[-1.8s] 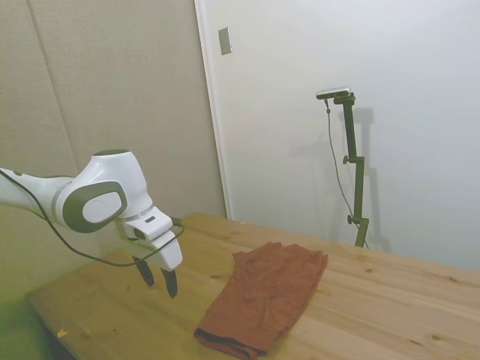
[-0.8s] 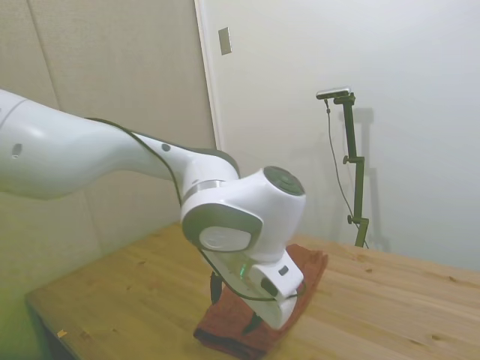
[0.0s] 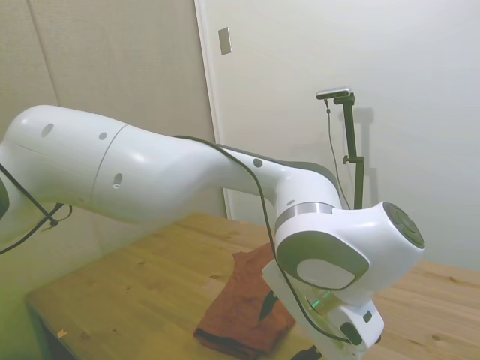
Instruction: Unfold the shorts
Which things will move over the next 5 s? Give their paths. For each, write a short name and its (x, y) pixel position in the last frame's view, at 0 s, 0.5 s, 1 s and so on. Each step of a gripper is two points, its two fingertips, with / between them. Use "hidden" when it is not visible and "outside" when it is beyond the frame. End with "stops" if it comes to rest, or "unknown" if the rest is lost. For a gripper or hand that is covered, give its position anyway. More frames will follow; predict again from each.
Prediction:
rust-brown shorts: (263, 296) (263, 296) (263, 296) (263, 296) (262, 297) (261, 297) (256, 297) (248, 296) (238, 294) stops
gripper: outside/(265, 323) outside/(258, 325) (276, 357)/(254, 325) (270, 351)/(258, 334) (265, 340)/(263, 336) (244, 291)/(244, 291) (224, 276)/(224, 276) (202, 269)/(202, 269) (160, 272)/(160, 272) (148, 282)/(148, 282) (156, 278)/(146, 277)

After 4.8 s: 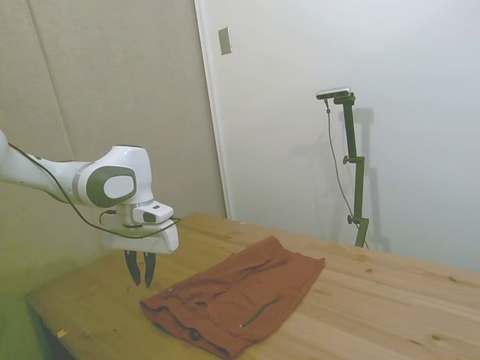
gripper: (147, 283)/(142, 282) (228, 262)/(212, 255) (281, 260)/(264, 243) (280, 251)/(265, 237) (281, 255)/(267, 241) (277, 252)/(270, 245) (274, 249)/(273, 247) (266, 239)/(266, 239) (243, 227)/(243, 227) (224, 224)/(224, 224) (211, 235)/(211, 235)

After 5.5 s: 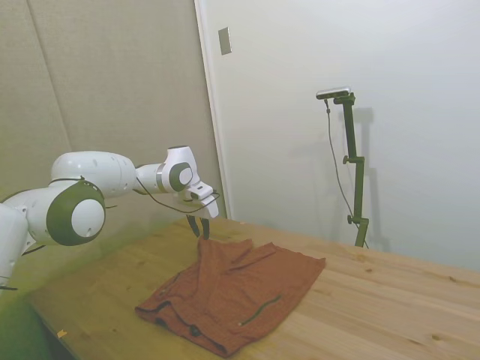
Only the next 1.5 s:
gripper: (207, 237)/(201, 235) (204, 225)/(193, 222) (196, 216)/(181, 210) (181, 247)/(164, 239)

